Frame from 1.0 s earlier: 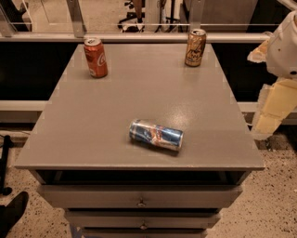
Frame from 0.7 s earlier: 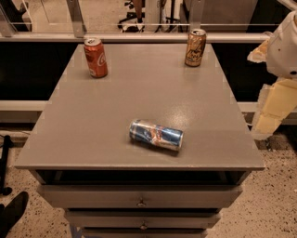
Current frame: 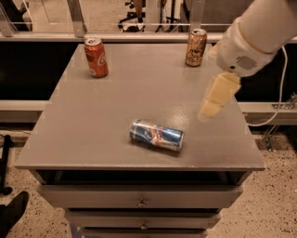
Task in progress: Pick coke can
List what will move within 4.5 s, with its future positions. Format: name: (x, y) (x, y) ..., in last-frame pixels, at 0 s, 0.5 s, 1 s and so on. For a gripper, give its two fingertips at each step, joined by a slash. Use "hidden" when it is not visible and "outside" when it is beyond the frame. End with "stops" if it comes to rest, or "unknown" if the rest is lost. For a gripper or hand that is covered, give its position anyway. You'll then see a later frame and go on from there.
red coke can: (96, 58) (96, 58) (96, 58) (96, 58) (96, 58) (96, 58) (96, 58) (96, 59) (96, 59) (109, 51)
robot gripper: (202, 119)/(209, 54) (163, 107)/(174, 49) (142, 100)/(156, 42) (124, 91)/(145, 43) (102, 78)/(125, 43) (88, 72)/(110, 42) (78, 67)/(98, 41) (80, 65)/(95, 46) (81, 62)/(91, 50) (93, 55)/(102, 43)

